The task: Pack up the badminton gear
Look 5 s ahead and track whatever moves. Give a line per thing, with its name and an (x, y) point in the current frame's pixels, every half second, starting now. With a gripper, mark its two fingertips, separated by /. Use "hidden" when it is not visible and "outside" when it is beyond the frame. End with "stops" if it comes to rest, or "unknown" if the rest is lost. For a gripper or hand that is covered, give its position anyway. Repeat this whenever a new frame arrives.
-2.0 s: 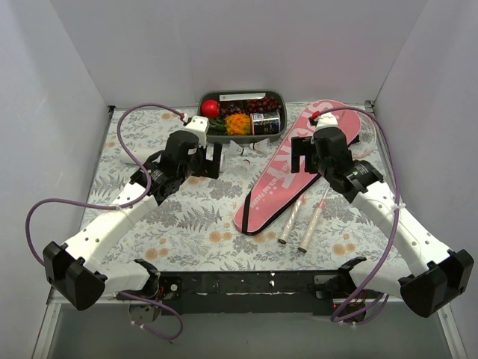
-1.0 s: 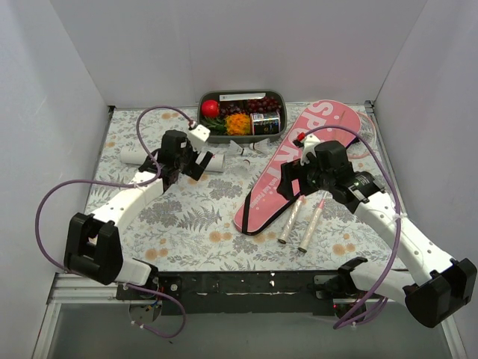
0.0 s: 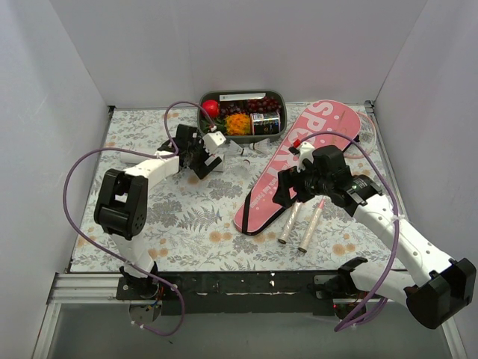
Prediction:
white shuttlecock tube: (173, 159) (173, 159) (173, 158) (181, 188) (187, 198) (189, 209) (200, 218) (208, 225) stops
clear plastic tube lid: (223, 162) (223, 162) (223, 156) (217, 151) (215, 153) (225, 161) (246, 176) (262, 188) (266, 196) (266, 194) (265, 192)
robot's left gripper: (193, 153)/(208, 171) (194, 150)/(209, 169) (194, 149)/(211, 165) (194, 171)/(212, 181) (193, 184)/(208, 190) (200, 194)/(213, 201) (220, 200)/(230, 214) (227, 209)/(233, 226) (230, 216)/(234, 235) stops
robot's right gripper: (273, 198)/(292, 189) (272, 201)/(290, 192) (272, 201)/(290, 192) (271, 205)/(289, 196) (271, 206)/(288, 197) (274, 208)/(290, 198) (268, 205)/(278, 190) (265, 194)/(272, 177) (263, 192)/(266, 180) (261, 197)/(262, 189) (258, 198)/(258, 192)

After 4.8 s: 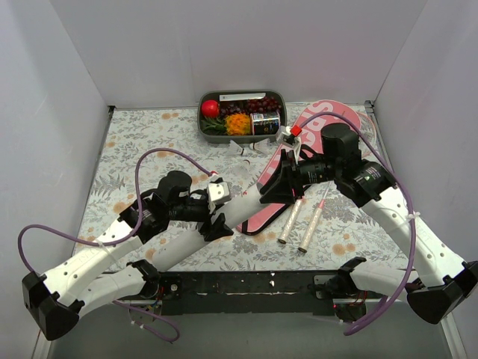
white shuttlecock tube: (211, 227) (211, 226) (213, 223) (214, 220) (213, 218) (212, 218) (212, 221) (212, 221) (209, 220) (212, 219) (214, 217)
clear plastic tube lid: (265, 192) (265, 191) (264, 188) (264, 185) (266, 183) (270, 178) (295, 180) (336, 198) (340, 205) stops
robot's left gripper: (230, 213)/(234, 233) (231, 212)/(235, 231) (230, 209)/(235, 228) (230, 205)/(235, 225) (230, 202)/(236, 223) (229, 205)/(235, 225) (228, 206)/(234, 227) (227, 206)/(232, 227) (225, 205)/(230, 227) (227, 204)/(231, 227) (229, 203)/(233, 226)
robot's right gripper: (259, 199)/(259, 192) (258, 195)/(258, 192) (257, 193)/(257, 193) (259, 191)/(259, 191) (263, 189)/(263, 189) (270, 180)/(270, 180) (289, 163)/(289, 163) (337, 194)/(337, 194) (346, 201)/(346, 201) (340, 196)/(349, 200) (291, 143)/(301, 145)

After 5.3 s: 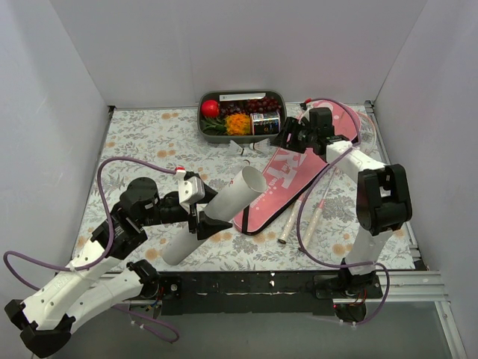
white shuttlecock tube: (214, 216) (214, 216) (214, 217) (214, 218) (215, 222) (215, 226) (214, 227) (215, 227) (214, 227) (212, 231) (216, 231)
white shuttlecock: (259, 147) (259, 147) (258, 149) (261, 154) (273, 167) (285, 180) (287, 191) (279, 193) (267, 195) hidden hidden
robot's left gripper: (229, 201)/(233, 224) (229, 201)/(234, 224) (230, 202)/(234, 224) (230, 203)/(234, 226) (238, 215)/(239, 236) (237, 216)/(237, 237) (235, 216)/(236, 236) (236, 215)/(237, 235) (235, 215)/(236, 236) (232, 222)/(232, 242) (234, 221)/(233, 242)
robot's right gripper: (272, 143)/(283, 146) (260, 143)/(270, 147) (256, 143)/(257, 143) (262, 148)/(262, 148) (296, 137)/(296, 137) (291, 180)/(291, 180) (292, 191)/(292, 191) (283, 192)/(283, 192) (262, 203)/(262, 203) (243, 214)/(243, 214) (247, 210)/(248, 203)

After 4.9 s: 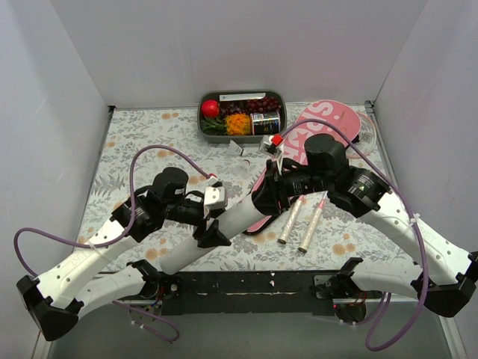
white shuttlecock tube: (215, 233) (219, 227) (219, 228) (216, 229) (215, 229) (215, 229) (215, 229) (216, 228) (216, 225) (217, 221) (216, 220)
white shuttlecock: (242, 168) (242, 168) (242, 168) (242, 168) hidden hidden (240, 170) (262, 156) (278, 153) (281, 167) (273, 178)
robot's left gripper: (232, 222)/(232, 243) (236, 216)/(235, 238) (233, 217)/(232, 241) (230, 218)/(229, 242) (230, 218)/(228, 242) (229, 218)/(228, 243) (230, 219)/(228, 243) (230, 219)/(228, 243) (231, 214)/(232, 237) (230, 208)/(233, 230) (230, 205)/(234, 226)
robot's right gripper: (245, 211)/(246, 205) (258, 192)/(263, 181) (257, 156)/(268, 150) (252, 174)/(265, 166) (243, 180)/(254, 167) (239, 169)/(250, 156) (247, 164)/(248, 163) (260, 153)/(260, 153) (286, 144)/(286, 144) (279, 163)/(279, 163) (276, 178)/(276, 178)

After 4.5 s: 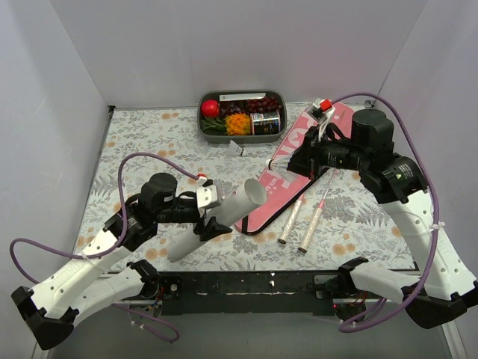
white shuttlecock tube: (217, 221) (216, 220) (214, 218) (212, 221) (207, 229) (213, 223) (217, 219) stops
white shuttlecock: (281, 167) (273, 179) (264, 191) (258, 190) hidden hidden (249, 192) (244, 193) (242, 192) stops
robot's left gripper: (230, 207)/(233, 230) (230, 205)/(234, 226) (229, 205)/(233, 227) (227, 206)/(232, 228) (220, 215)/(225, 236) (225, 210)/(229, 232) stops
robot's right gripper: (279, 163)/(279, 163) (276, 179)/(276, 179) (261, 191)/(261, 191) (246, 196)/(246, 196) (236, 207)/(237, 206) (237, 201)/(245, 193) (257, 172)/(270, 163) (257, 139)/(269, 136) (231, 145)/(244, 142) (218, 149)/(231, 145) (226, 147)/(239, 143)

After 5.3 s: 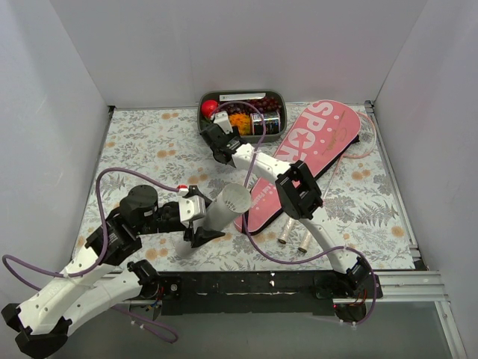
white shuttlecock: (235, 198) (238, 198) (241, 198) (242, 198) (244, 195) (246, 192) hidden hidden hidden hidden hidden
white shuttlecock: hidden hidden hidden hidden (275, 153) (276, 153) (272, 160) (267, 161) hidden hidden hidden
robot's left gripper: (223, 209)/(226, 233) (224, 210)/(227, 234) (226, 210)/(229, 234) (226, 210)/(229, 234) (227, 209)/(231, 232) (228, 204)/(233, 226) (225, 199)/(232, 220) (219, 197)/(227, 218) stops
robot's right gripper: (228, 149)/(241, 146) (245, 160)/(257, 157) (251, 158)/(260, 156) (251, 151)/(251, 151) (267, 152)/(267, 152) (287, 144)/(287, 144) (277, 153)/(277, 153) (266, 160)/(266, 160) (261, 178)/(261, 178) (246, 177)/(246, 177) (228, 192)/(228, 192)

